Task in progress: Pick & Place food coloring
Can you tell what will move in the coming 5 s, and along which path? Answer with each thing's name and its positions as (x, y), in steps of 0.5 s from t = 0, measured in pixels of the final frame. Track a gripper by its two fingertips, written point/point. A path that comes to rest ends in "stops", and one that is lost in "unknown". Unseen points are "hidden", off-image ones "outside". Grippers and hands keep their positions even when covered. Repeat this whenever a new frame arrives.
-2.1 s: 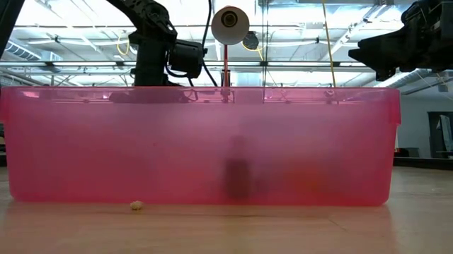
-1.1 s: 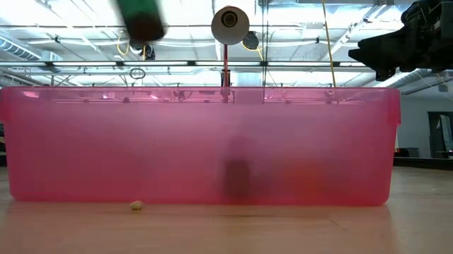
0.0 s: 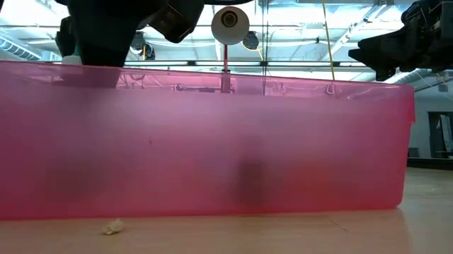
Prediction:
dark food coloring bottle: hidden hidden hidden hidden hidden hidden hidden (199, 1) (171, 51) (175, 89) (161, 122)
robot's left gripper: (95, 113)/(108, 102) (126, 52)/(147, 38) (129, 61)/(152, 57) (117, 110)/(134, 111) (114, 140)/(130, 141) (119, 141)/(134, 142) (130, 122)/(138, 122) outside (173, 47)/(183, 28) (173, 88)/(182, 80) (161, 123)/(170, 120)

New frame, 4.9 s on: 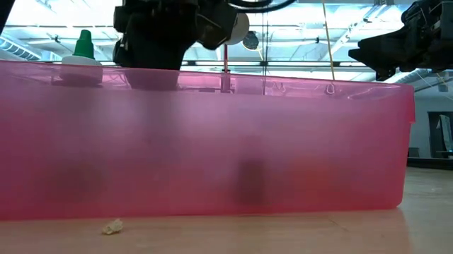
dark food coloring bottle: (160, 120) (164, 131) (169, 151) (174, 171) (174, 171) (174, 171) (174, 171) (174, 171) (174, 171) (174, 171) hidden
purple food coloring bottle: hidden hidden hidden hidden hidden hidden hidden (153, 3) (192, 16) (190, 87) (179, 117)
robot's left gripper: (159, 119)/(167, 115) (159, 126)/(180, 116) (102, 69)/(119, 66) (102, 57)/(122, 51) (40, 80)/(61, 83) (31, 134)/(51, 135) (30, 140)/(41, 141) (122, 51)/(129, 39) outside (186, 96)/(195, 87) (161, 131)/(171, 126)

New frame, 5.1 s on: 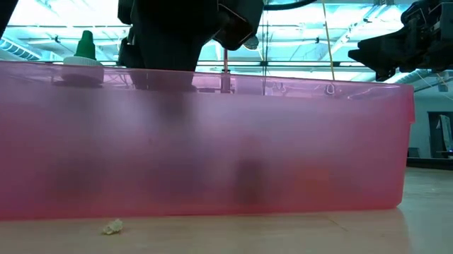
robot's left gripper: (161, 131)/(170, 127) (169, 114)/(207, 76) (154, 6)/outside (19, 5)/outside outside outside outside outside outside outside outside

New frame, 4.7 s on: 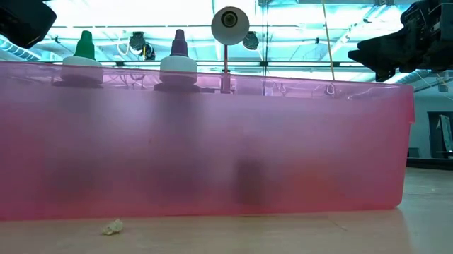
blue food coloring bottle: hidden hidden hidden hidden (8, 30) hidden hidden (105, 7) (98, 51) (109, 96) (122, 110)
robot's left gripper: outside outside outside outside outside outside outside outside (116, 50)/(115, 29) (128, 102)/(130, 90) (135, 107)/(147, 74)

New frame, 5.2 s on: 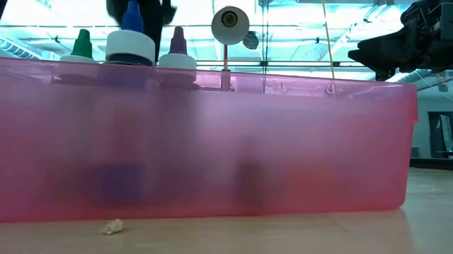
robot's left gripper: (155, 75)/(179, 10) outside outside (127, 20)/outside (122, 40)/(97, 9) (121, 72)/(107, 48) (122, 74)/(107, 59) stops

